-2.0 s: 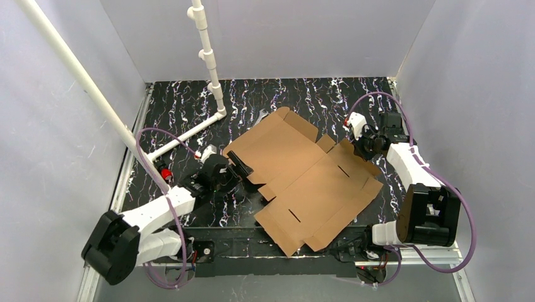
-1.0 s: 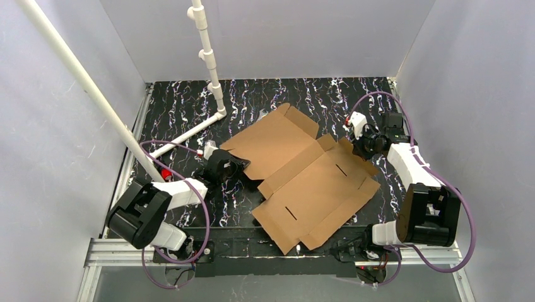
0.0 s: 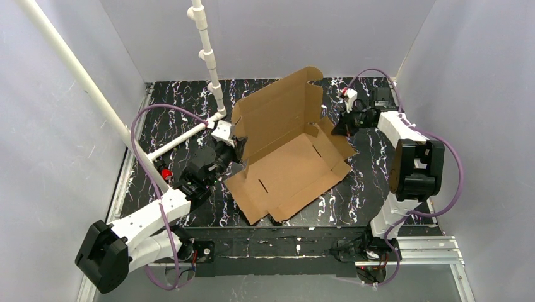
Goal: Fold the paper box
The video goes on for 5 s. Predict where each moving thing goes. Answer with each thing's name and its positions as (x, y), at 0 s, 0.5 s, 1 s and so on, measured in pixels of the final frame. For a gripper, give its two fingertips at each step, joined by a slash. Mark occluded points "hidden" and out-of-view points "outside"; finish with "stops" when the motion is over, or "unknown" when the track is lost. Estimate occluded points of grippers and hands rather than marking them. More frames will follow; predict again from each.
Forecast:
brown cardboard box: (290, 146) (283, 144) (282, 144) (284, 146) (286, 147) (287, 151) stops
robot's left gripper: (247, 136)/(247, 136) (246, 132)/(246, 132) (247, 123)/(247, 123) (257, 124)/(257, 124) (259, 139)/(259, 139) (260, 146)/(260, 146) (259, 149)/(259, 149) (260, 151)/(260, 151) (261, 154)/(261, 154) (257, 152)/(258, 153) (246, 132)/(261, 146)
robot's right gripper: (332, 132)/(332, 132) (328, 140)/(328, 140) (326, 121)/(326, 121) (327, 119)/(327, 119) (326, 132)/(326, 132) (326, 138)/(328, 136) (324, 143)/(327, 139) (324, 149)/(326, 144) (329, 142)/(333, 138) (333, 134)/(333, 134) (335, 135)/(335, 135)

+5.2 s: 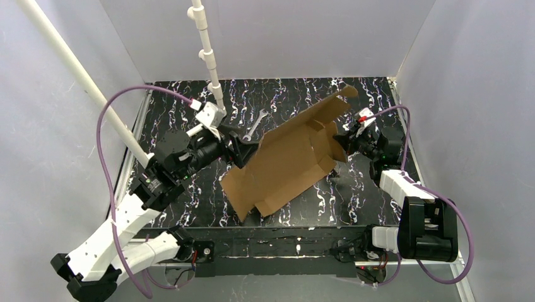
brown cardboard box: (286, 156) (286, 159) (287, 159) (288, 148) (280, 150) (279, 150) (280, 151) (279, 150) (278, 147) stops
robot's left gripper: (244, 129)/(260, 143) (231, 135)/(252, 148) (210, 129)/(231, 152) (309, 150)/(314, 185) (293, 115)/(299, 147) (279, 139)/(282, 166) (273, 142)/(273, 142) (273, 122)/(273, 122) (272, 117)/(272, 117) (276, 125)/(276, 125) (278, 125)/(278, 125)
robot's right gripper: (335, 134)/(335, 134) (334, 135)/(334, 135) (334, 129)/(334, 129) (333, 121)/(333, 121) (332, 125)/(332, 125) (332, 125)/(332, 125) (331, 126)/(331, 126) (330, 119)/(330, 119) (328, 112)/(328, 112) (328, 126)/(328, 126) (326, 129)/(326, 129)

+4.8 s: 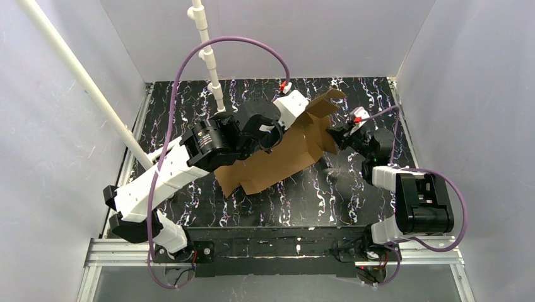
brown cardboard box: (277, 144) (276, 146) (276, 148) (275, 150) (270, 158) (273, 165) (286, 178) stops
robot's left gripper: (276, 127)/(276, 127) (279, 124)/(279, 124) (282, 126)/(282, 126) (284, 133)/(284, 133) (283, 136)/(283, 136) (282, 140)/(282, 140) (282, 142)/(282, 142) (280, 142)/(280, 142) (266, 140)/(266, 140) (253, 143)/(253, 143) (255, 144)/(255, 144)
robot's right gripper: (327, 128)/(327, 128) (324, 130)/(324, 130) (322, 132)/(322, 132) (319, 135)/(320, 135) (317, 145)/(319, 141) (319, 152)/(322, 145) (322, 154)/(324, 149) (334, 164)/(337, 158) (339, 165)/(344, 156) (341, 167)/(351, 162) (332, 160)/(342, 160)

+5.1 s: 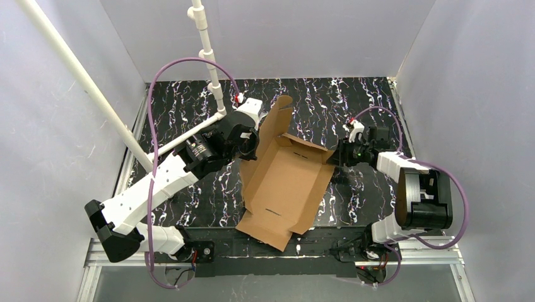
brown cardboard box: (284, 174) (280, 174) (277, 173) (281, 170) (285, 169) (289, 167) (291, 164) (287, 149) (280, 129) (278, 134) (276, 141)
robot's left gripper: (257, 145)/(257, 145) (259, 143)/(259, 143) (263, 143)/(263, 143) (263, 136)/(263, 136) (263, 131)/(263, 131) (266, 125)/(266, 125) (268, 121)/(268, 121) (269, 102)/(269, 102) (278, 95)/(278, 95) (277, 115)/(277, 115) (276, 130)/(276, 130)
robot's right gripper: (327, 161)/(334, 160) (327, 157)/(328, 156) (321, 157)/(321, 157) (326, 161)/(331, 156) (334, 162)/(344, 151) (329, 154)/(337, 141) (331, 142)/(333, 139) (335, 124)/(335, 124) (330, 121)/(330, 121) (329, 130)/(329, 130) (329, 139)/(329, 139)

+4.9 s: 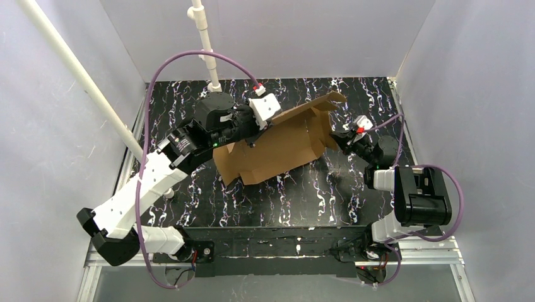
brown cardboard box: (277, 138) (276, 146) (275, 154) (273, 136) (273, 130) (275, 138) (276, 141) (278, 142) (282, 144) stops
robot's left gripper: (276, 122)/(276, 122) (275, 134)/(275, 134) (274, 133)/(274, 133) (276, 115)/(276, 115) (280, 112)/(280, 112) (285, 128)/(285, 128) (284, 137)/(284, 137) (285, 144)/(285, 144) (283, 155)/(283, 155) stops
robot's right gripper: (330, 132)/(330, 132) (329, 143)/(329, 143) (330, 148)/(330, 148) (325, 134)/(325, 134) (318, 124)/(318, 124) (316, 135)/(317, 135) (315, 141)/(317, 138) (313, 147)/(315, 143) (316, 151)/(319, 145) (316, 155)/(319, 147) (320, 157)/(324, 148)

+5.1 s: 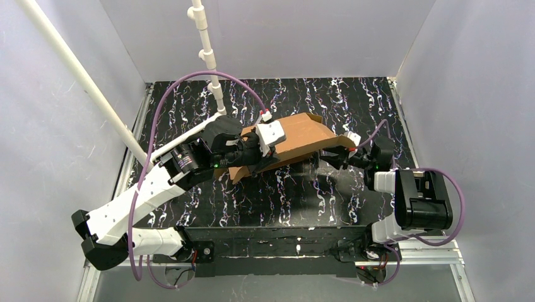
robot's right gripper: (320, 157)/(323, 148) (328, 159)/(329, 149) (334, 156)/(335, 144) (343, 148)/(345, 143) (342, 132)/(353, 127) (325, 121)/(334, 114) (317, 130)/(324, 120) (315, 132)/(321, 121) (308, 137)/(315, 127) stops

